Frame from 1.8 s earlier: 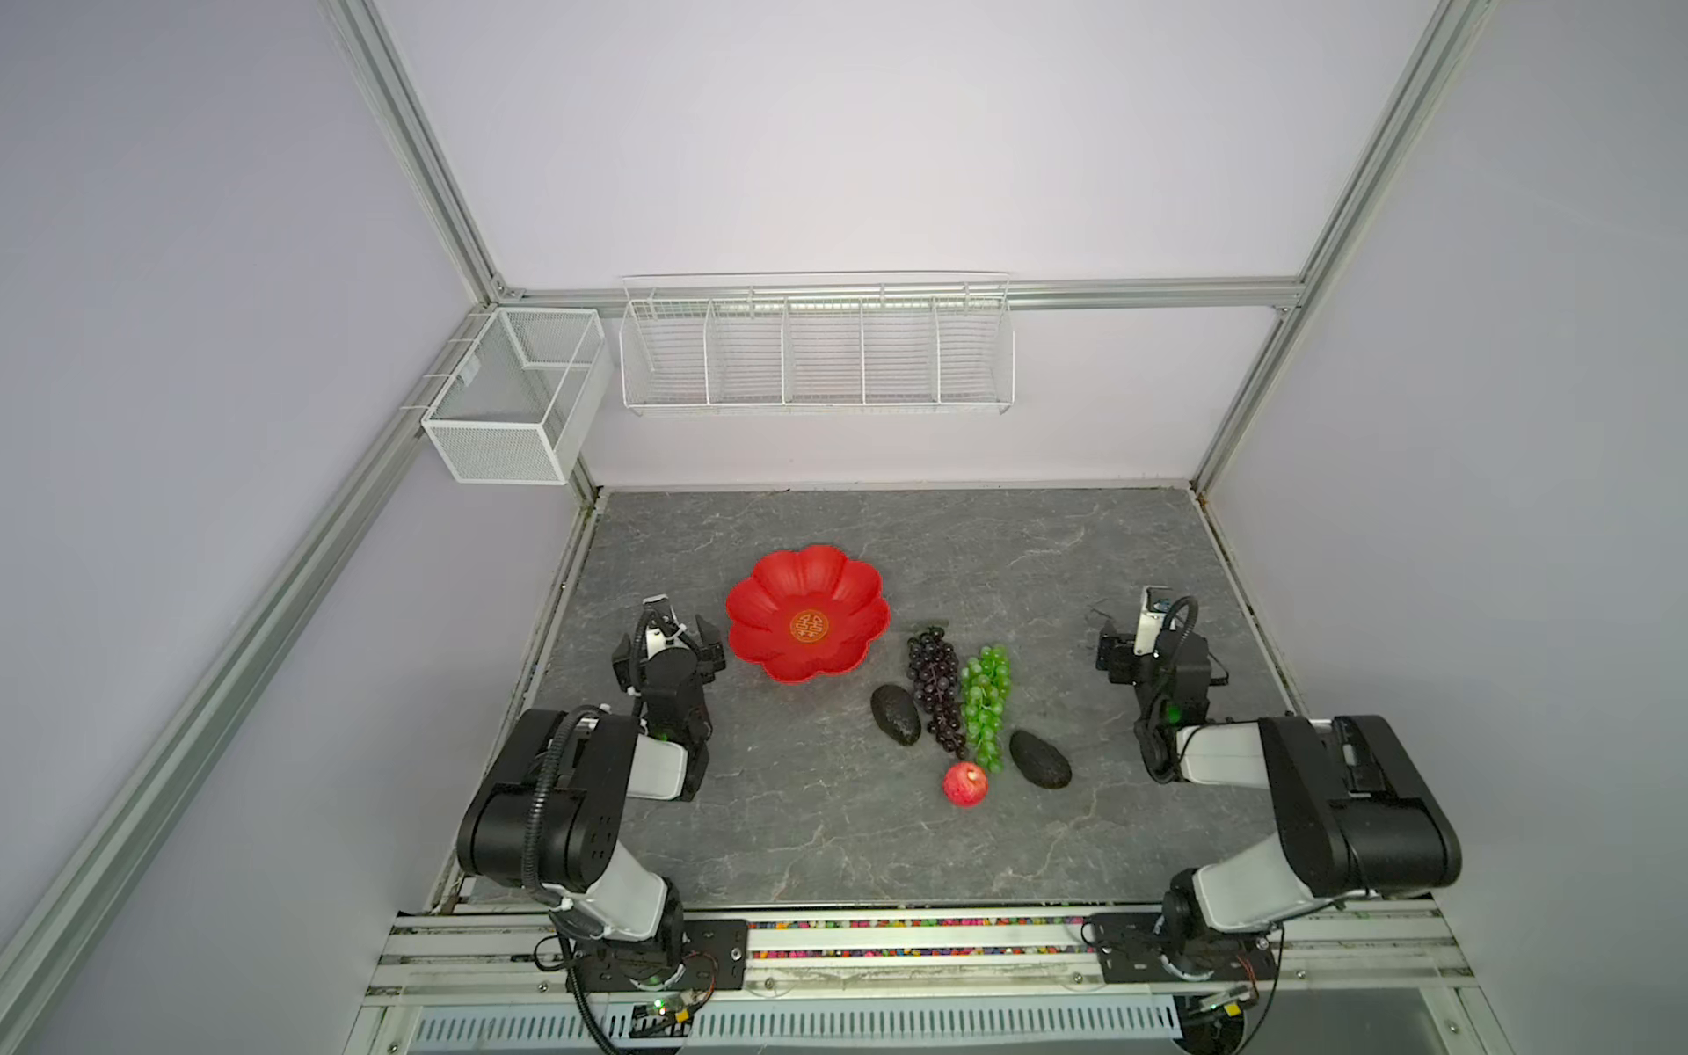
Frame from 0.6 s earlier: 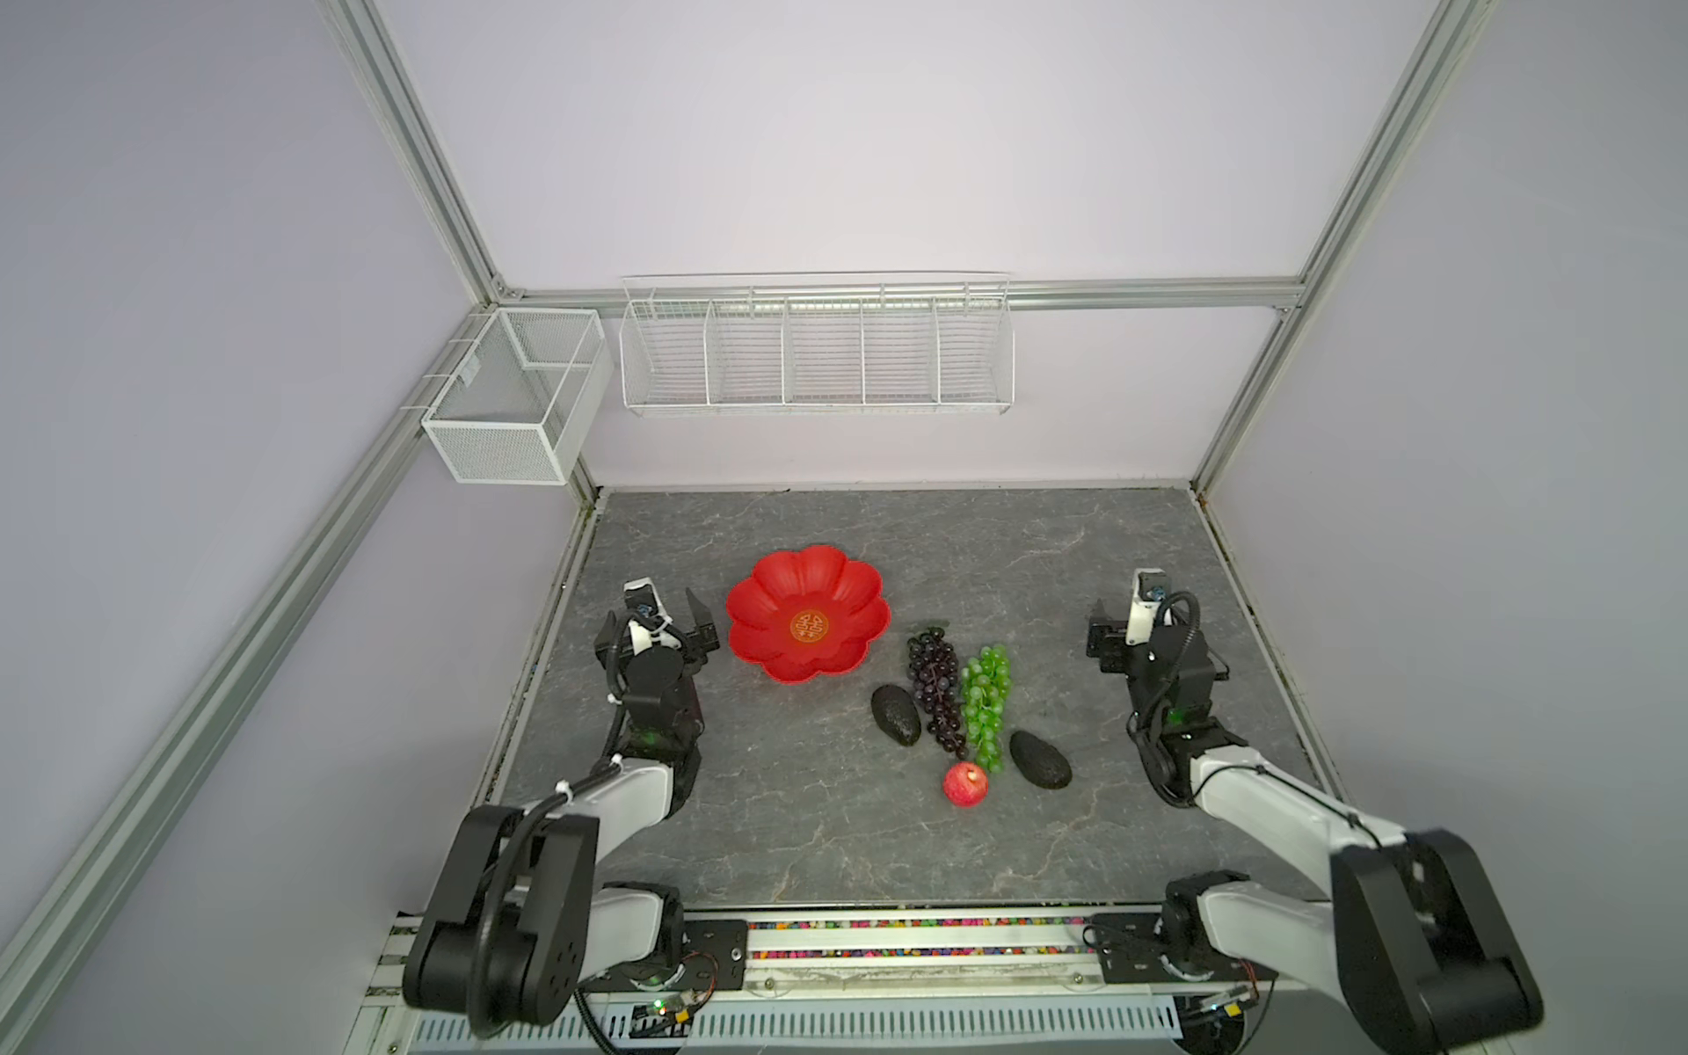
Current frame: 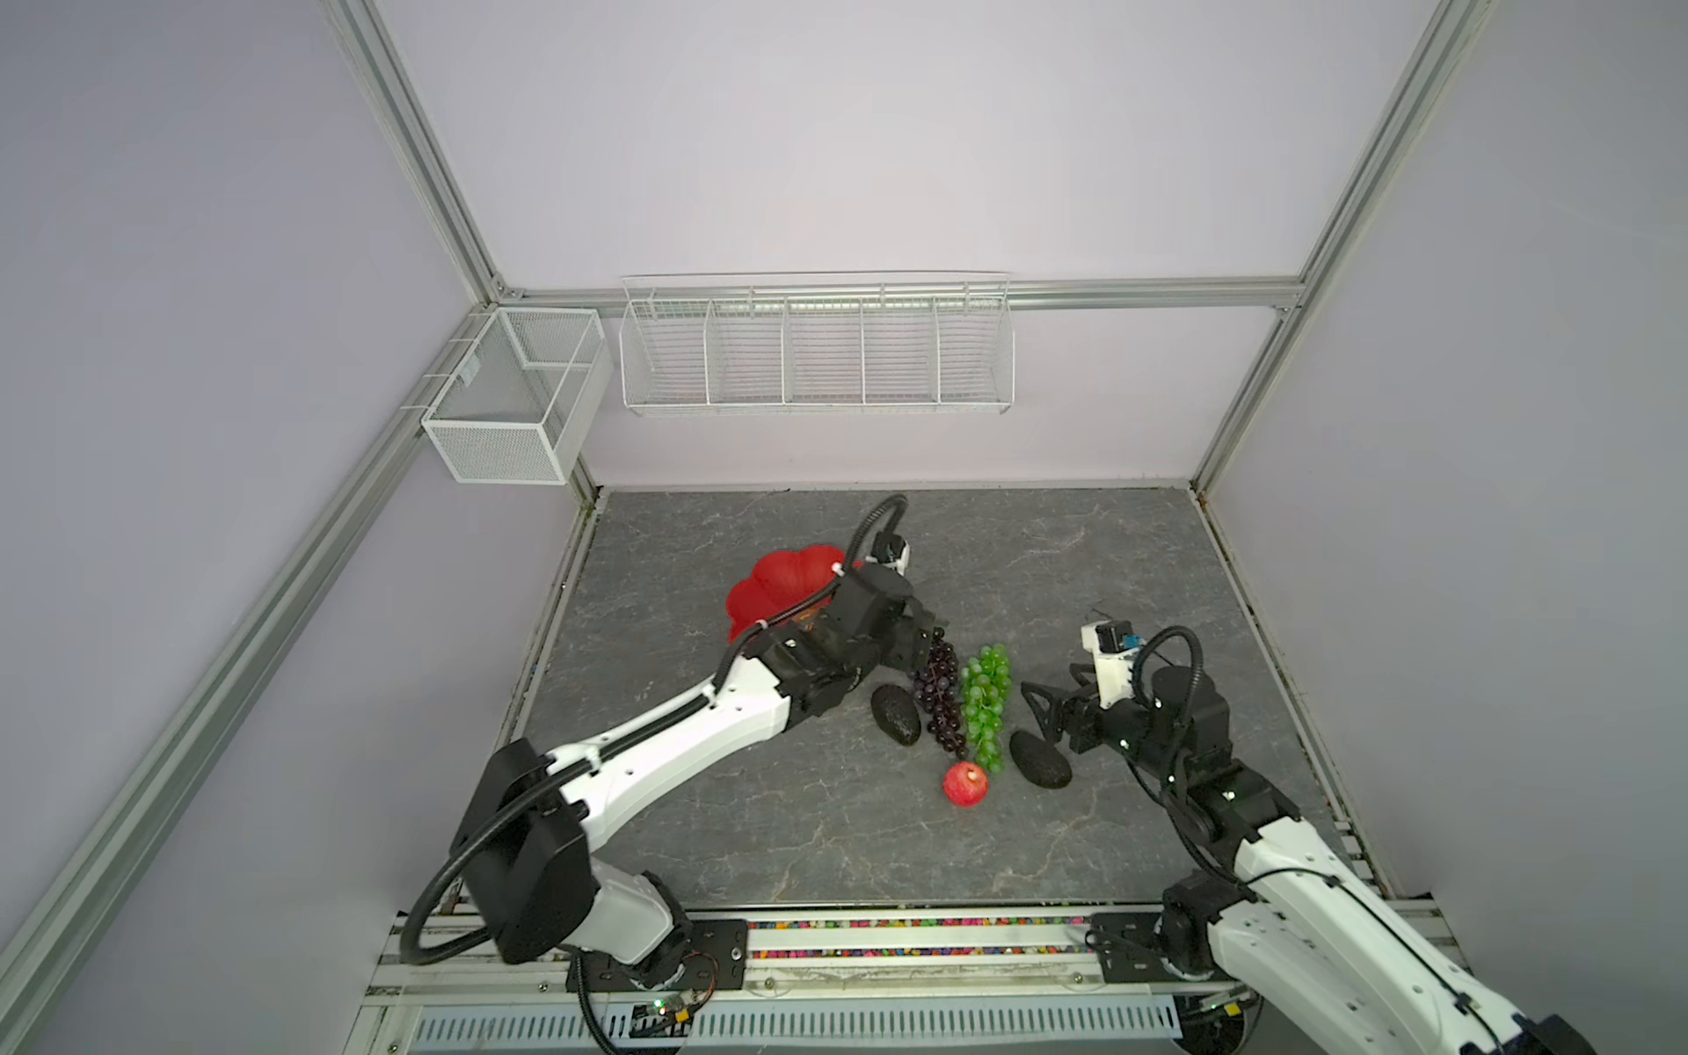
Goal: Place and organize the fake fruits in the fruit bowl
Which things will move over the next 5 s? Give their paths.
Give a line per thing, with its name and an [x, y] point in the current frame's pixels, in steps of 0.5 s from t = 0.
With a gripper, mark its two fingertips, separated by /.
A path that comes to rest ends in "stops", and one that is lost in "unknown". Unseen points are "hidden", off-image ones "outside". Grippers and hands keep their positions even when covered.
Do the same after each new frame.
dark avocado: [894, 712] [894, 712] hidden hidden hidden hidden hidden hidden hidden [836, 612] [836, 612]
robot's left gripper: [868, 603]/[924, 618] [874, 711]/[926, 706] [877, 715]/[922, 707] [879, 711]/[914, 706] [856, 680]/[893, 676] [842, 658]/[878, 656] [817, 609]/[850, 606] [820, 610]/[858, 608] [831, 601]/[882, 604] [901, 676]/[953, 675] [921, 665]/[970, 659]
robot's right gripper: [1023, 686]/[1070, 669] [997, 703]/[1033, 670] [988, 712]/[1022, 677] [988, 713]/[1021, 677] [985, 710]/[1019, 674] [985, 710]/[1019, 675] [983, 711]/[1017, 678] [980, 713]/[1014, 681] [984, 706]/[1020, 674] [1008, 687]/[1053, 670] [1006, 688]/[1050, 670]

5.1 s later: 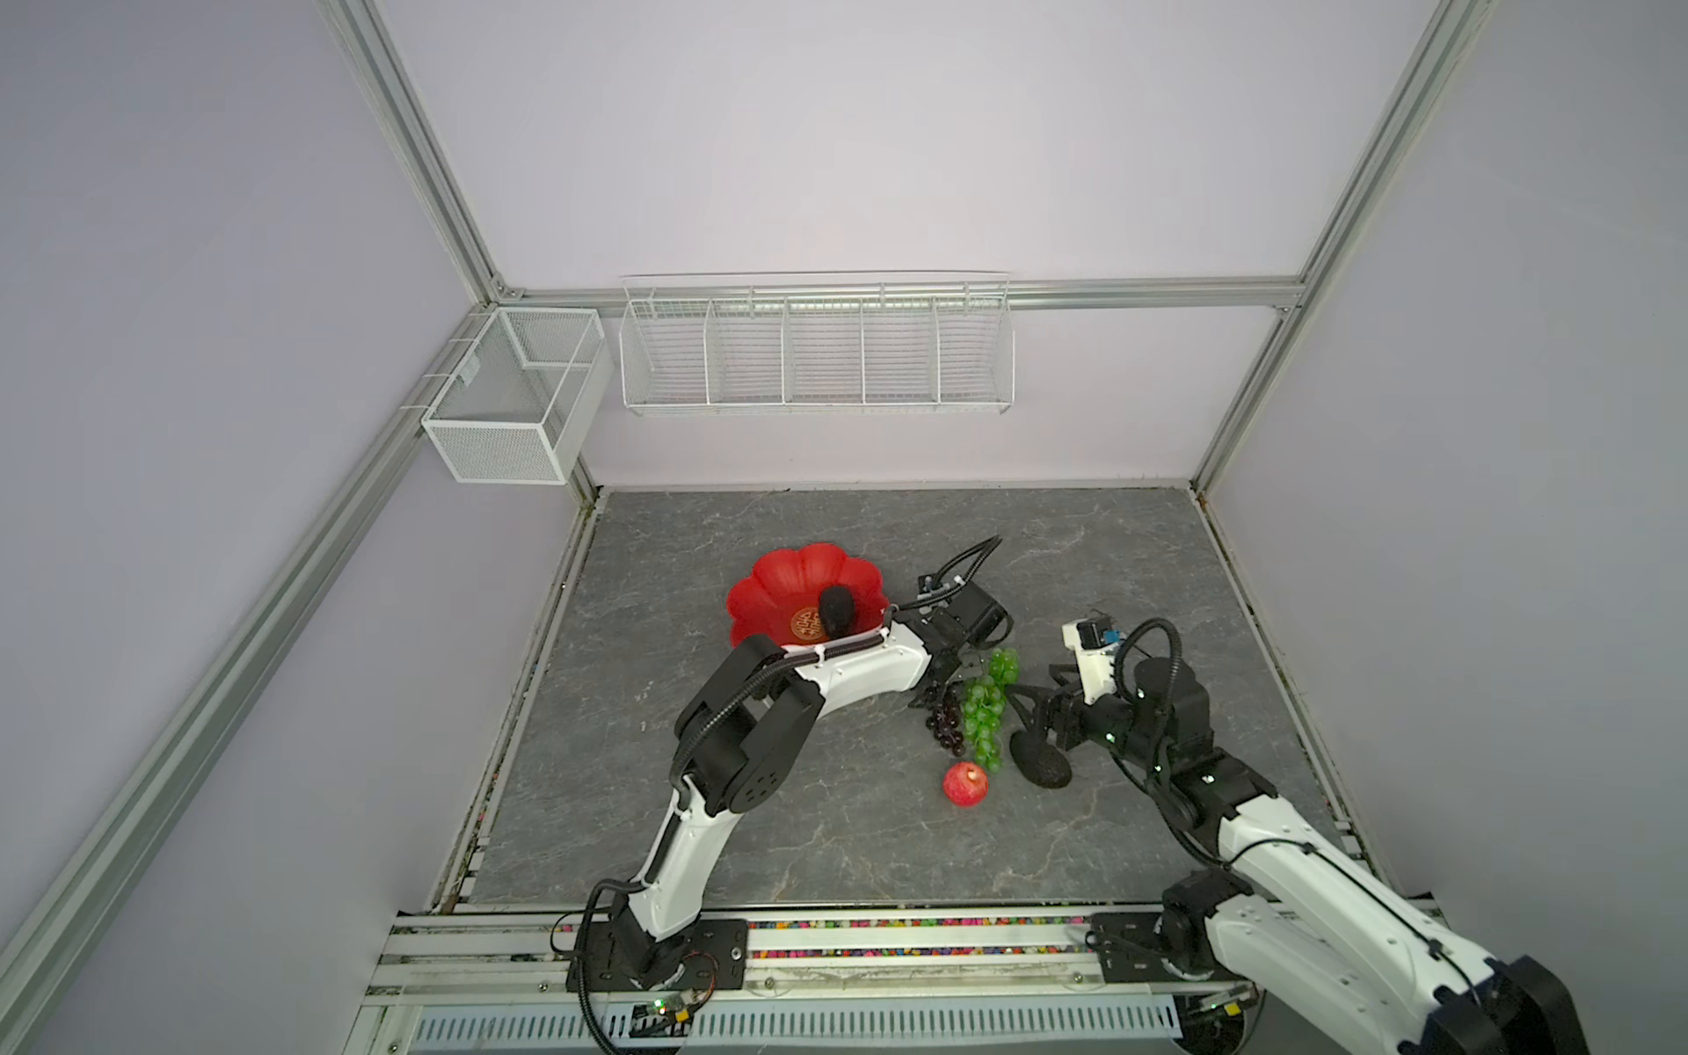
purple grape bunch: [939, 688] [936, 686] [928, 675] [906, 643] [810, 605] [776, 615] stops
robot's left gripper: [924, 662]/[971, 656] [928, 660]/[948, 658] [930, 646]/[945, 646] [919, 607]/[935, 607] [787, 565]/[802, 562] [773, 582]/[787, 580] [781, 590]/[798, 589] [770, 597]/[807, 595] [768, 586]/[807, 582] [900, 642]/[941, 647] [958, 696]/[1000, 703]
robot's right gripper: [1006, 688]/[1049, 670] [1005, 689]/[1048, 671] [1005, 689]/[1048, 670] [994, 693]/[1031, 666] [951, 746]/[973, 697] [952, 742]/[977, 693] [952, 743]/[979, 694] [952, 742]/[979, 693] [954, 738]/[983, 690] [1011, 689]/[1055, 673] [1046, 713]/[1092, 701]

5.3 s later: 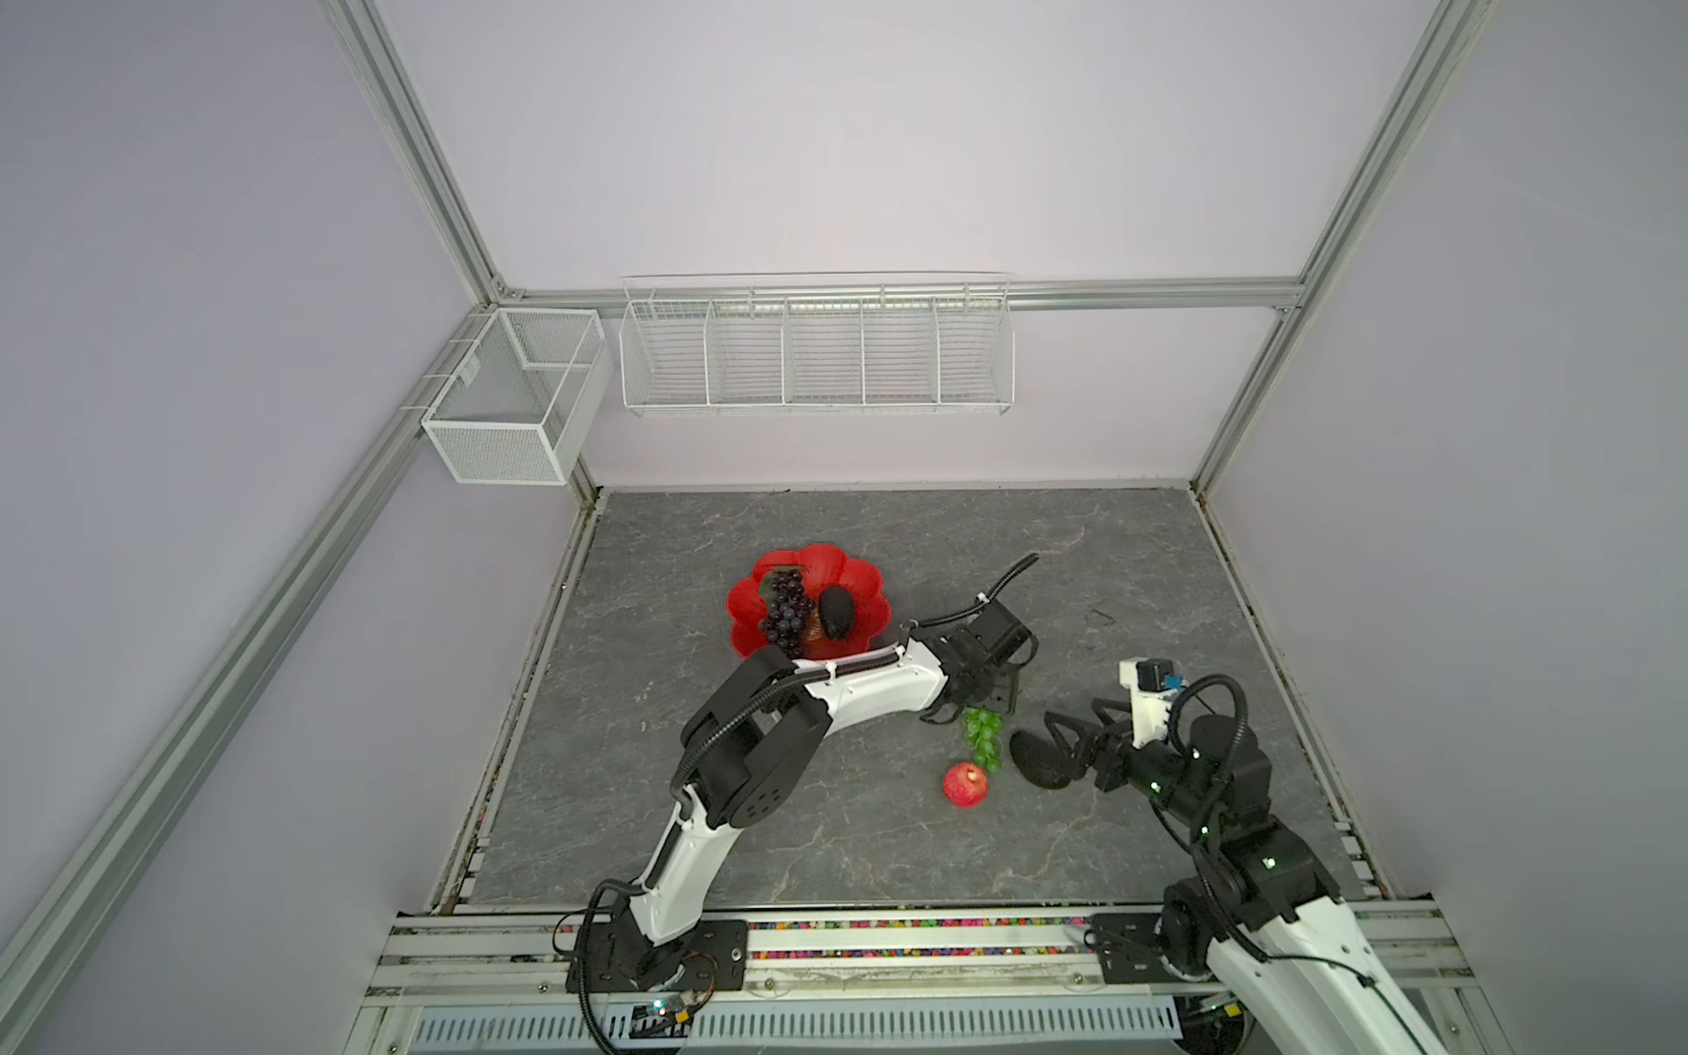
green grape bunch: [989, 704] [988, 703] [977, 697] [946, 657] [865, 615] [827, 608] stops
robot's left gripper: [969, 685]/[1011, 693] [973, 686]/[1007, 693] [974, 682]/[995, 686] [943, 642]/[964, 643] [829, 580]/[850, 578] [790, 594]/[810, 593] [794, 592]/[815, 593] [787, 590]/[824, 592] [807, 594]/[844, 596] [917, 759]/[959, 777] [941, 764]/[986, 786]

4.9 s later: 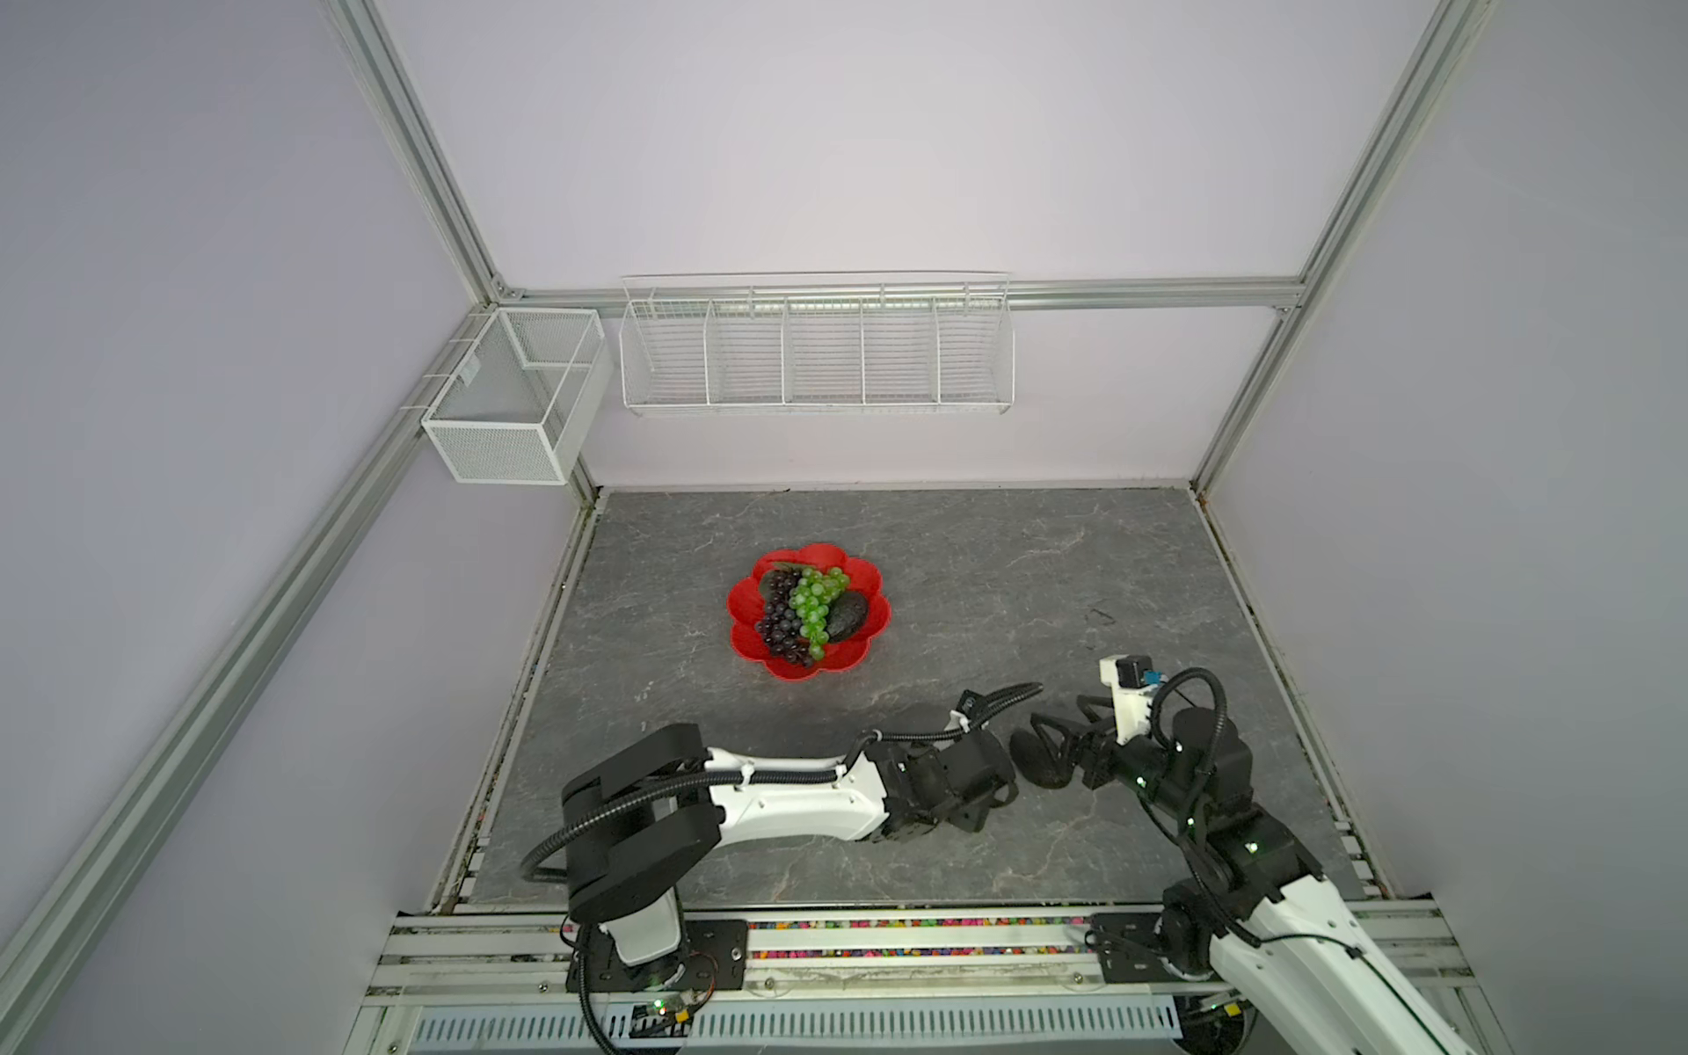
robot's left gripper: [939, 764]/[984, 786] [940, 775]/[979, 793] [914, 720]/[952, 730] [783, 644]/[817, 640] [749, 628]/[780, 621] [732, 636]/[771, 629] [735, 631]/[778, 623] [887, 675]/[929, 689] [992, 764]/[1039, 769] [1033, 780]/[1078, 758] [1006, 770]/[1046, 744]
robot's right gripper: [1032, 717]/[1077, 701] [1032, 718]/[1076, 702] [1026, 722]/[1068, 703] [985, 747]/[1017, 716] [986, 745]/[1019, 711] [986, 744]/[1020, 710] [986, 744]/[1020, 711] [1028, 709]/[1074, 700] [1079, 697]/[1130, 702] [1118, 706]/[1174, 718] [1118, 708]/[1174, 721]

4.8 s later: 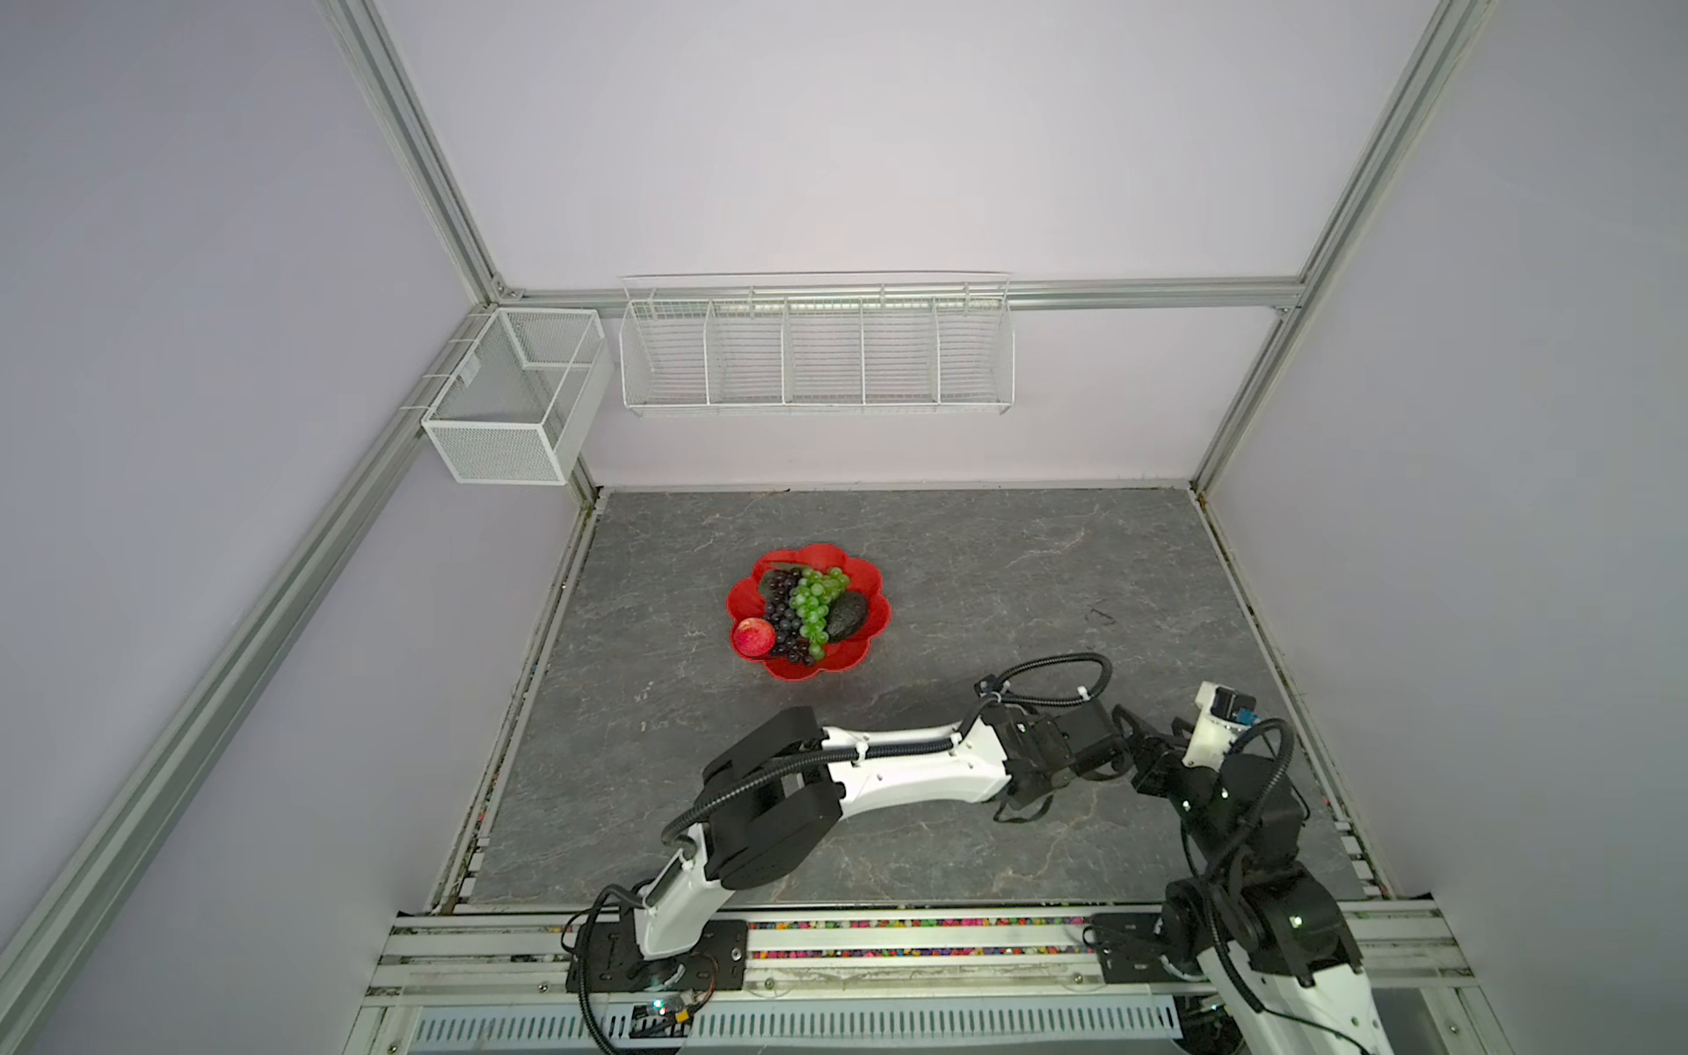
dark avocado: [1039, 760] [1039, 760] [1011, 740] hidden hidden hidden [799, 651] stops
robot's left gripper: [1022, 774]/[1065, 748] [1012, 767]/[1048, 745] [991, 755]/[1020, 737] [908, 653]/[939, 638] [807, 612]/[837, 597] [774, 615]/[805, 605] [791, 628]/[824, 618] [786, 607]/[827, 595] [647, 645]/[714, 621] [605, 687]/[669, 663] [617, 643]/[684, 621]
robot's right gripper: [1118, 708]/[1175, 721] [1117, 708]/[1174, 721] [1112, 708]/[1168, 720] [1036, 715]/[1074, 703] [1005, 739]/[1034, 704] [989, 754]/[1015, 716] [988, 752]/[1016, 714] [992, 744]/[1023, 709] [1049, 704]/[1104, 692] [1108, 648]/[1175, 656] [1090, 629]/[1152, 632]

